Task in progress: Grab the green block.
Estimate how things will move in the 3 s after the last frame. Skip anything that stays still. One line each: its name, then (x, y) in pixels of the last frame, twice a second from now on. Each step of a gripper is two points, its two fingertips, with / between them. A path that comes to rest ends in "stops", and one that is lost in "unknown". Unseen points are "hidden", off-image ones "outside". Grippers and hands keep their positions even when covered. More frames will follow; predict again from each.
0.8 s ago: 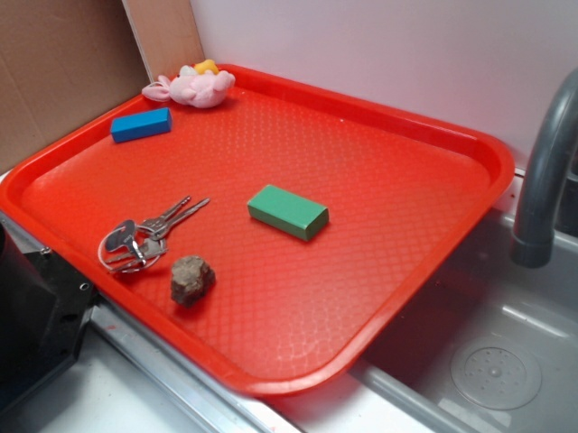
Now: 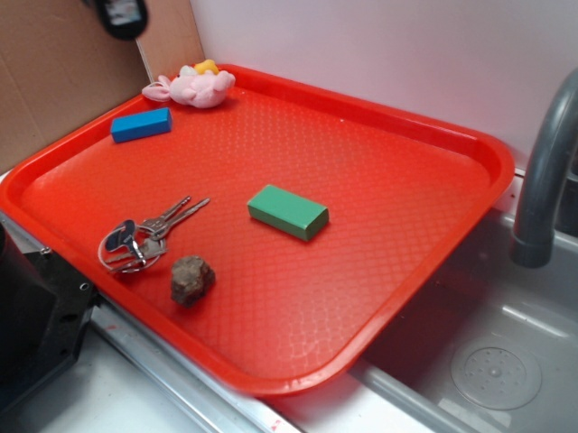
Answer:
green block: (288, 212) (288, 212) (288, 212) (289, 212) (294, 211) (300, 206) (246, 110)
robot's right gripper: (120, 12)/(145, 31) (150, 19)/(170, 40) (234, 86)/(234, 136) (269, 136)/(232, 191) (330, 182)/(290, 228) (337, 204)/(306, 238) (259, 119)/(241, 147)

